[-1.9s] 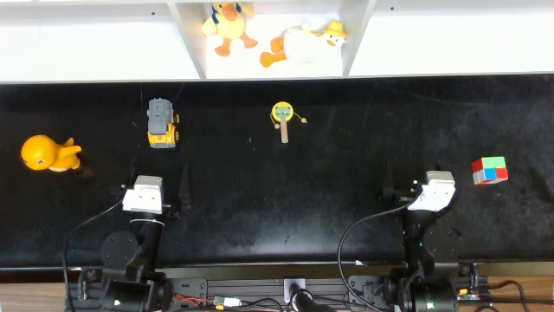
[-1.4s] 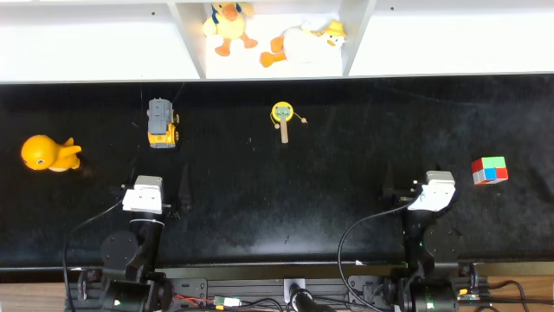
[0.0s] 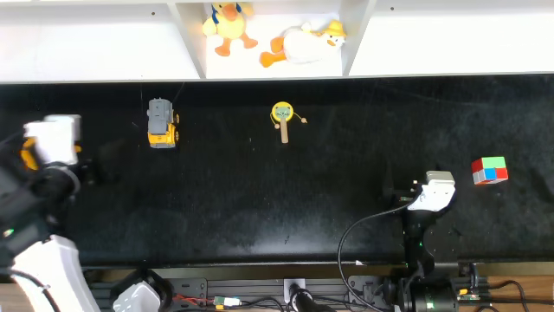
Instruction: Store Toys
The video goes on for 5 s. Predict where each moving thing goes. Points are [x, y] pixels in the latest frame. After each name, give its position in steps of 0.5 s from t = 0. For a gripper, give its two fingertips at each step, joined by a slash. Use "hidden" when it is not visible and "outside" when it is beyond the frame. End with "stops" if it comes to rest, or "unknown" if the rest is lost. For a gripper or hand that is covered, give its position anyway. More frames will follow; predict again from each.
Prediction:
orange dinosaur toy: [50, 153] [50, 153] [50, 153] [51, 152] [43, 138] [42, 100] [47, 68] [49, 63] [51, 58] [50, 55] [49, 53]
robot's left gripper: [74, 139]/[120, 140] [27, 167]/[68, 154] [14, 166]/[57, 154] [33, 148]/[66, 143] [41, 141]/[48, 139] [24, 73]/[31, 72] [44, 55]/[51, 55] [46, 50]/[54, 49] [42, 53]/[50, 50] [43, 47]/[51, 44] [38, 44]/[53, 39]

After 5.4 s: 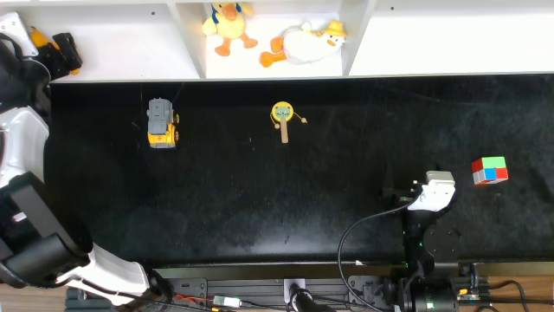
grey and yellow toy truck: [163, 124] [163, 124] [163, 124] [163, 124] [163, 124] [163, 124] [163, 124] [163, 124] [163, 122] [162, 119] [153, 112]
robot's left gripper: [28, 50]/[68, 35] [29, 47]/[69, 33] [31, 42]/[72, 28] [34, 47]/[74, 33] [25, 63]/[65, 46] [30, 82]/[71, 65] [93, 147]/[137, 139] [137, 129]/[179, 134] [149, 129]/[178, 129] [153, 124]/[173, 124] [138, 118]/[161, 118]

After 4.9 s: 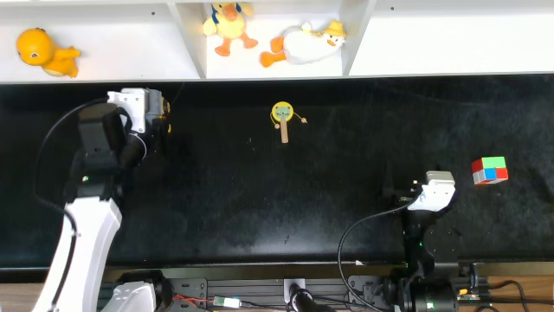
grey and yellow toy truck: [153, 114] [150, 88] [148, 54] [150, 49] stops
robot's left gripper: [140, 121]/[163, 121] [137, 94]/[161, 93] [137, 56]/[160, 55] [129, 56]/[171, 55] [122, 106]/[166, 105] [118, 138]/[167, 140] [131, 159]/[178, 162] stops
robot's right gripper: [386, 161]/[433, 162] [386, 161]/[433, 162] [386, 161]/[433, 162] [386, 161]/[433, 162] [386, 161]/[433, 162] [386, 161]/[433, 162] [386, 161]/[433, 162] [386, 161]/[433, 162] [389, 161]/[435, 165] [366, 159]/[415, 176] [316, 148]/[355, 173]

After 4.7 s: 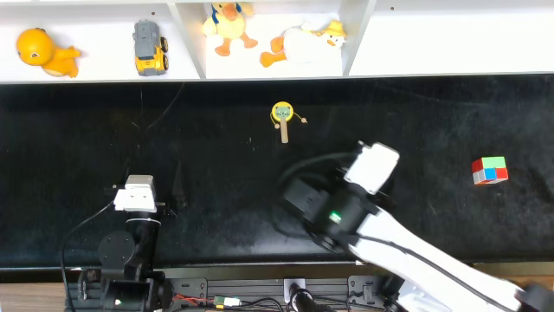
yellow rattle drum: [284, 119] [284, 119] [284, 119] [284, 119] [284, 119] [287, 128] [291, 138] [345, 111] [399, 85] [388, 50] [386, 46]
robot's right gripper: [351, 158]/[395, 181] [289, 141]/[327, 161] [260, 133]/[300, 142] [261, 133]/[301, 138] [264, 139]/[296, 142] [281, 138]/[284, 139] [282, 156]/[286, 156] [362, 167]/[365, 168] [397, 108]/[401, 108] [385, 68]/[389, 68] [374, 65]/[401, 62]

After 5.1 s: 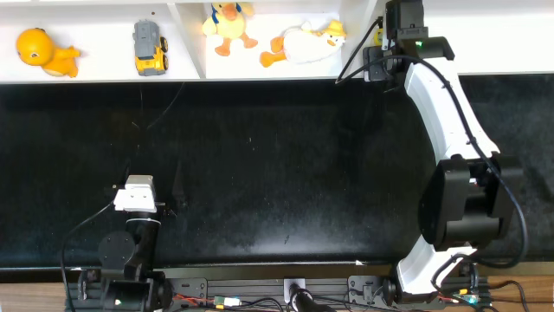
multicoloured puzzle cube: [490, 171] [490, 171] [490, 171] [490, 171] [490, 171] [490, 171] [488, 170] [479, 166] [476, 137] [475, 101] [474, 64]
robot's right gripper: [371, 66]/[404, 61] [381, 110]/[426, 104] [402, 133]/[453, 129] [420, 143]/[469, 138] [477, 164]/[523, 159] [459, 174]/[501, 166] [460, 171]/[500, 171] [470, 168]/[491, 168] [468, 106]/[491, 103] [466, 74]/[488, 72] [462, 58]/[484, 57]

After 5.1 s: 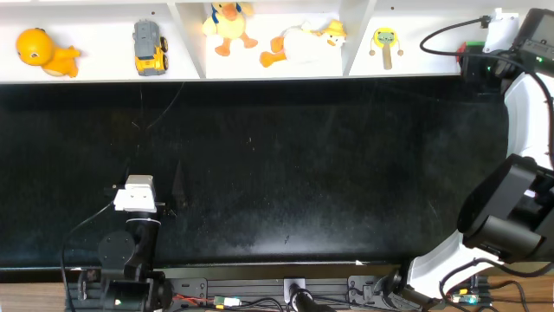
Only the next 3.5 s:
robot's right gripper: [461, 58]/[483, 57] [447, 60]/[489, 59] [446, 99]/[492, 101] [373, 124]/[421, 121] [382, 151]/[429, 152] [381, 157]/[428, 158] [380, 154]/[429, 153] [380, 154]/[429, 153]

